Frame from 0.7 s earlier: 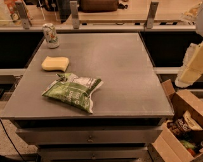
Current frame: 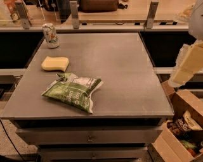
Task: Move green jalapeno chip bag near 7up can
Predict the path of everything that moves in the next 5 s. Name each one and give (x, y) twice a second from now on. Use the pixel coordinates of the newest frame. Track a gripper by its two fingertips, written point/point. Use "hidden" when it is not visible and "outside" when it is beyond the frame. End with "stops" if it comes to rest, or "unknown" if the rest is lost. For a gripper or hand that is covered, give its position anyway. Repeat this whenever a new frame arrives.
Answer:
green jalapeno chip bag: (74, 92) (74, 92) (74, 92) (74, 92) (74, 92) (74, 92) (73, 93) (72, 93) (71, 93) (75, 85) (85, 70)
robot gripper: (174, 85)/(176, 19) (146, 94)/(151, 31) (119, 104)/(127, 42) (108, 110)/(117, 49) (102, 109)/(112, 49) (89, 110)/(99, 54) (80, 113)/(89, 60) (76, 114)/(84, 69) (76, 110)/(81, 82) (81, 100)/(83, 87) (90, 84)/(93, 72)

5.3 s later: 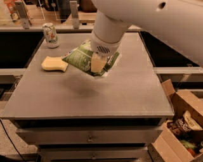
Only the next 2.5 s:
green jalapeno chip bag: (91, 58) (88, 47) (85, 36) (82, 29) (80, 31) (78, 33)
robot gripper: (96, 72)/(98, 61) (92, 59)/(94, 50) (87, 47)/(89, 39) (84, 38)/(86, 31) (82, 39)/(84, 33) (81, 40)/(82, 34)

